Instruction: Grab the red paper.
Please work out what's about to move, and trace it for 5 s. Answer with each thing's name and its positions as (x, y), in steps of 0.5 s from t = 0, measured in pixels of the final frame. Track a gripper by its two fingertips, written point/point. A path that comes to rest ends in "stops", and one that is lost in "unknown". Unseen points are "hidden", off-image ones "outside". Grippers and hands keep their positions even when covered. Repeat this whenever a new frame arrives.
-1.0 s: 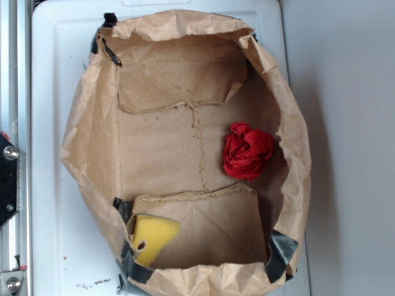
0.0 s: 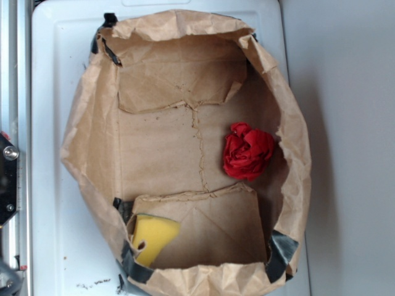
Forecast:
black robot gripper: outside outside (120, 131)/(120, 229) (176, 126)/(178, 223) (209, 124)/(211, 214) (229, 122)/(231, 209) (250, 120)/(250, 203) (251, 120)/(251, 203) (252, 120)/(252, 203) (253, 123)/(252, 194) (253, 128)/(252, 181)

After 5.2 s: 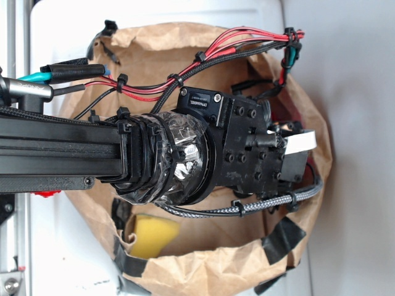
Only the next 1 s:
black robot gripper: (253, 129)/(251, 176) (248, 137)/(246, 171) (228, 139)/(228, 173)

